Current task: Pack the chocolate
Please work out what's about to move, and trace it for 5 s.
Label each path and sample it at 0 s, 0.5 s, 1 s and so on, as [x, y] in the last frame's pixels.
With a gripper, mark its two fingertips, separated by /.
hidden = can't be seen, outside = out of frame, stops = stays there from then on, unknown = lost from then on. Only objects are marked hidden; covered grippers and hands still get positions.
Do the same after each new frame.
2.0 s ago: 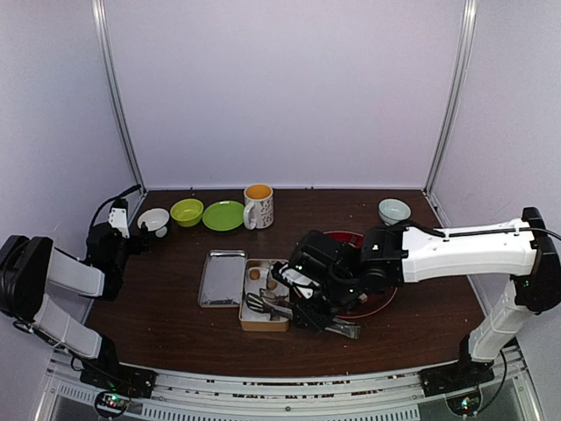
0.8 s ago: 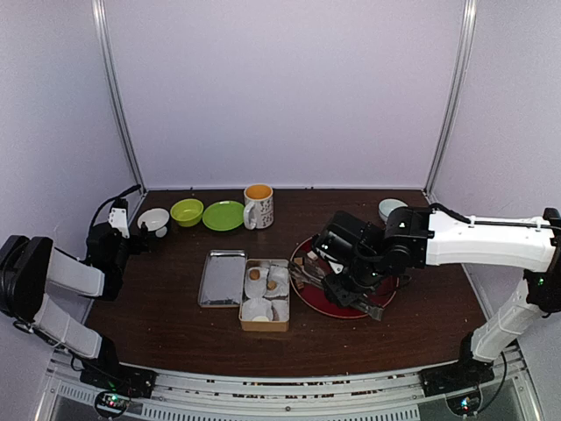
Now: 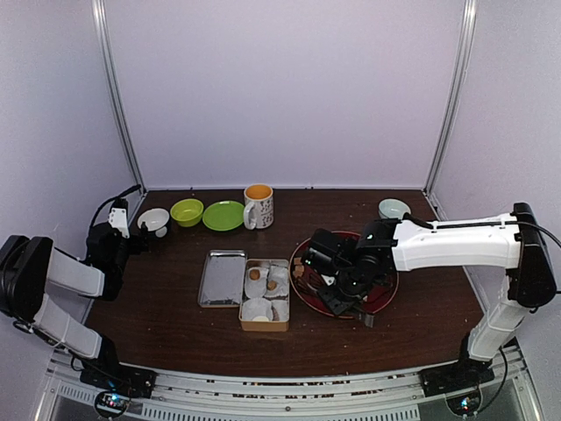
metal tongs: [336, 299] [334, 299] [335, 298] [337, 297] [332, 309] [332, 307] [346, 293] [376, 279] stops
brown chocolate piece: [300, 283] [300, 283] [299, 280] [296, 280] [286, 295] [279, 306] [273, 313] stops
robot's right gripper: [329, 306]/[341, 298] [327, 304]/[338, 297] [332, 298]/[337, 295] [331, 302]/[337, 298] [324, 316]/[330, 310] [323, 321]/[332, 312] [334, 290]/[343, 282] [372, 275]/[381, 271] [375, 280]/[384, 277] [373, 286]/[382, 284] [367, 284]/[386, 280]

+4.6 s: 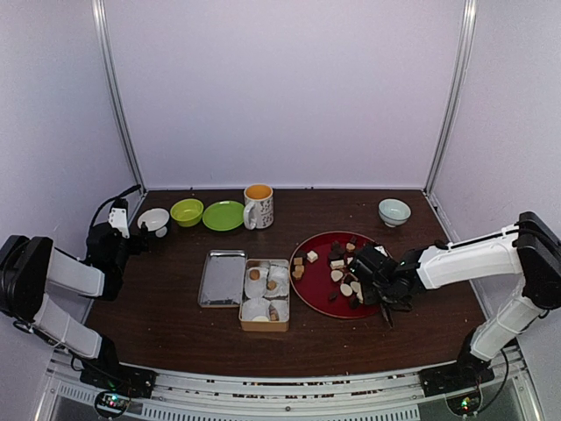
tin lid with bear pictures: [223, 278] [223, 278] [223, 278] [223, 278] [223, 278] [223, 278] [223, 278] [222, 278] [208, 266] [201, 245] [215, 234]
robot's left gripper: [113, 222]/[144, 224] [110, 223]/[142, 225] [97, 215]/[127, 206] [154, 272]/[177, 267] [180, 289]/[203, 290] [185, 286]/[205, 288] [198, 287]/[209, 289] [199, 286]/[204, 286] [187, 282]/[188, 282] [168, 248]/[169, 248] [187, 225]/[188, 225]
robot's right gripper: [372, 287]/[382, 285] [367, 280]/[388, 276] [362, 247]/[391, 243] [361, 231]/[388, 229] [363, 239]/[389, 237] [366, 244]/[392, 243] [367, 241]/[393, 241] [368, 240]/[393, 240] [362, 244]/[386, 243] [331, 255]/[351, 245] [305, 281]/[323, 232]

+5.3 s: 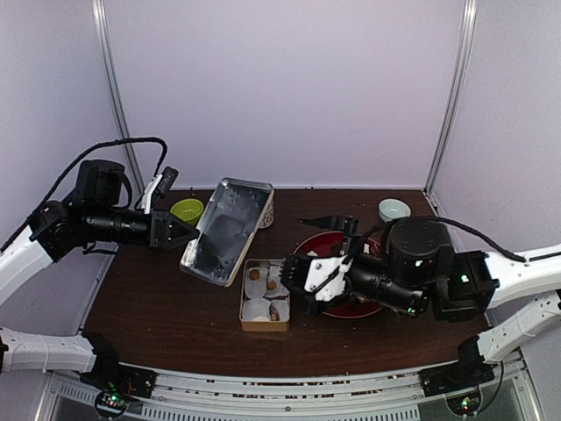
tin lid with bear pictures: [227, 232] [234, 254] [234, 261] [233, 264] [235, 264] [243, 262] [248, 247] [245, 246] [246, 240] [241, 239] [237, 235]
robot's left gripper: [197, 234]/[198, 234] [205, 255]/[205, 255] [204, 261]/[204, 261] [204, 262]/[208, 262] [186, 227]/[195, 227] [137, 190]/[147, 226] [188, 204]/[193, 244] [208, 218]/[200, 242] [214, 222]/[209, 242] [210, 222]/[211, 242] [220, 239]/[218, 244]
robot's right gripper: [282, 281]/[297, 222] [264, 280]/[262, 238] [250, 270]/[247, 253] [253, 270]/[251, 266] [255, 276]/[254, 273] [271, 268]/[272, 265] [276, 262]/[276, 259] [264, 267]/[264, 265] [261, 261]/[260, 259] [258, 256]/[258, 255] [254, 251]/[254, 250]

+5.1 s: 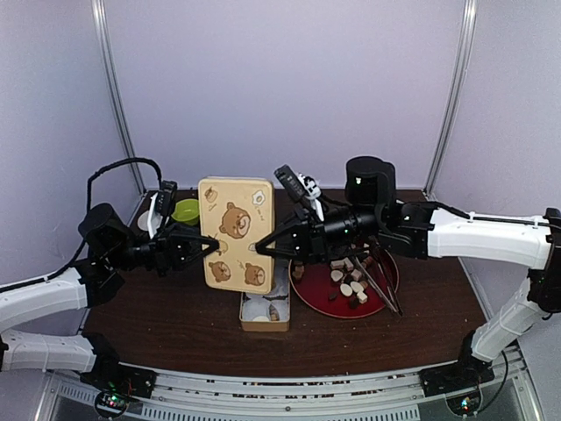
tin lid with bear pictures: [237, 235] [248, 231] [252, 280] [243, 338] [237, 346] [237, 346] [237, 346] [236, 347] [238, 343] [246, 318] [253, 286]
robot's left gripper: [219, 239]/[218, 242] [229, 236]/[229, 236] [239, 259]/[244, 255] [247, 272]/[253, 266] [209, 276]/[229, 279] [199, 313]/[218, 320] [209, 323]/[222, 328] [217, 329]/[226, 331] [217, 330]/[222, 331] [228, 303]/[233, 303] [229, 287]/[235, 286]
robot's right gripper: [256, 247]/[256, 245] [265, 232]/[269, 229] [271, 255]/[275, 254] [275, 270]/[278, 270] [281, 285]/[293, 284] [279, 318]/[296, 320] [266, 324]/[279, 328] [265, 324]/[273, 328] [264, 318]/[267, 320] [273, 288]/[275, 289] [274, 250]/[276, 252]

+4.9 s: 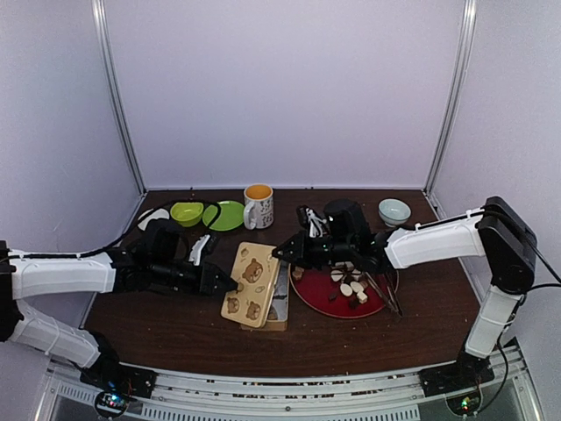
tin lid with bear pictures: [252, 284] [258, 290] [263, 289] [264, 285] [266, 285] [266, 285] [266, 285] [259, 291] [251, 301] [241, 304] [240, 306]
tan tin box with paper cups: [264, 295] [265, 294] [265, 294] [265, 292] [266, 291] [266, 291] [266, 291] [259, 297] [251, 307] [242, 310] [241, 312]
robot's left gripper: [231, 286]/[236, 286] [225, 288]/[236, 287] [232, 289]/[242, 288] [236, 291]/[243, 290] [235, 289]/[244, 289] [234, 282]/[248, 281] [239, 284]/[251, 283] [241, 281]/[252, 280] [243, 281]/[253, 281] [243, 282]/[252, 283] [239, 280]/[252, 283]
robot's right gripper: [275, 254]/[277, 255] [275, 254]/[277, 255] [279, 254]/[281, 255] [283, 252]/[287, 253] [293, 251]/[304, 251] [286, 252]/[303, 250] [266, 249]/[280, 246] [271, 265]/[279, 264] [276, 282]/[282, 282] [273, 289]/[277, 290] [279, 301]/[286, 300]

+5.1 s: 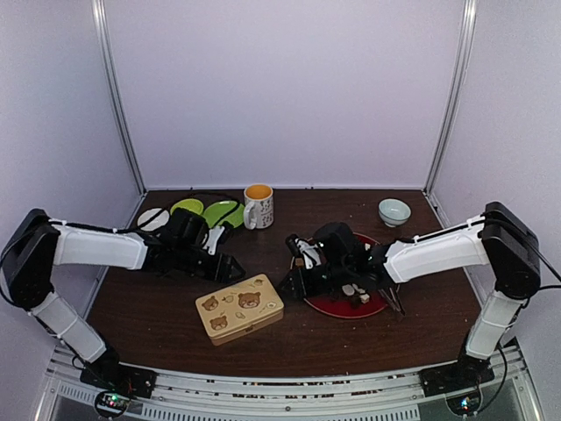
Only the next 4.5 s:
robot's left gripper: [229, 271]/[244, 274] [209, 289]/[210, 289] [201, 281]/[202, 281] [202, 292]/[202, 292] [206, 298]/[206, 298] [212, 324]/[212, 324] [197, 302]/[198, 303] [163, 251]/[163, 251] [137, 233]/[170, 230] [115, 217]/[150, 218]
robot's right gripper: [277, 290]/[283, 289] [260, 274]/[260, 274] [254, 268]/[254, 268] [265, 275]/[265, 275] [271, 302]/[271, 302] [270, 301]/[270, 301] [297, 270]/[297, 270] [387, 226]/[394, 225] [430, 226]/[465, 230] [428, 227]/[460, 230]

